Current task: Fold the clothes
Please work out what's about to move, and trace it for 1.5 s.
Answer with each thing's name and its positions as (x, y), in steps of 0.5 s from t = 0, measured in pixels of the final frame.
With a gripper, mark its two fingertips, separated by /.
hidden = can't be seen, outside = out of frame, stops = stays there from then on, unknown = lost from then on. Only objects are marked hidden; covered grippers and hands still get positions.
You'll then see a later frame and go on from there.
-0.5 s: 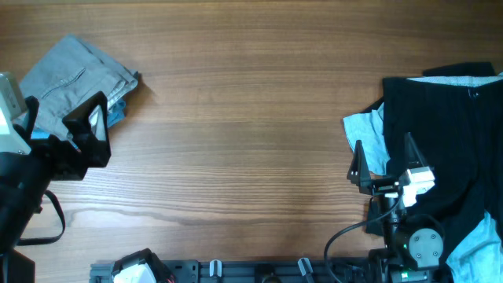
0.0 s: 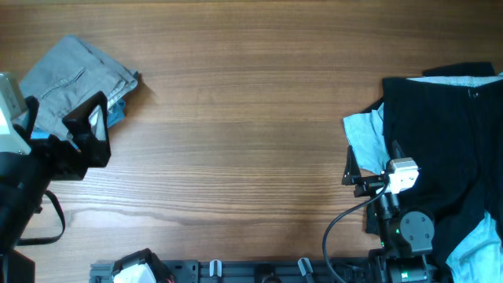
robot's left gripper: (38, 98)/(103, 95) (53, 110)/(125, 119) (144, 147)/(189, 167) (157, 146)/(197, 163)

